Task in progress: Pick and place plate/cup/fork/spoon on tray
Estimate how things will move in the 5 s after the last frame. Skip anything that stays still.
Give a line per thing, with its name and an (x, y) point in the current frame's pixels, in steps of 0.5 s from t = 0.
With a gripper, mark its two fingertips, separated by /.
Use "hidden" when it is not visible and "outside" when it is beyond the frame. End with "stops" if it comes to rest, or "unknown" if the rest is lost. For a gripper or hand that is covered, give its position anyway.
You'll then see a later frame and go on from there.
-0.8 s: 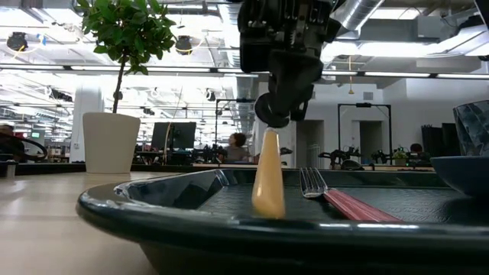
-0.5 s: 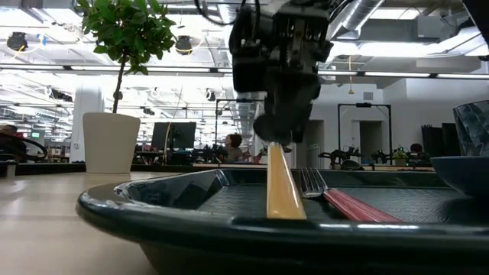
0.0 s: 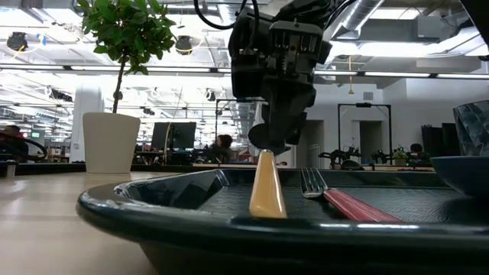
spoon with wooden handle: (267, 176) (261, 180) (258, 191) (259, 196) stops
robot's left gripper: outside outside outside outside outside outside outside outside outside (61, 27)/(61, 27) (67, 36)/(67, 36)
robot's right gripper: (277, 137)/(276, 143) (272, 149)/(272, 156) (273, 148)/(272, 162) (298, 63)/(296, 85) outside outside outside outside (412, 15)/(395, 37) (410, 57)/(396, 76) (411, 62)/(397, 80)

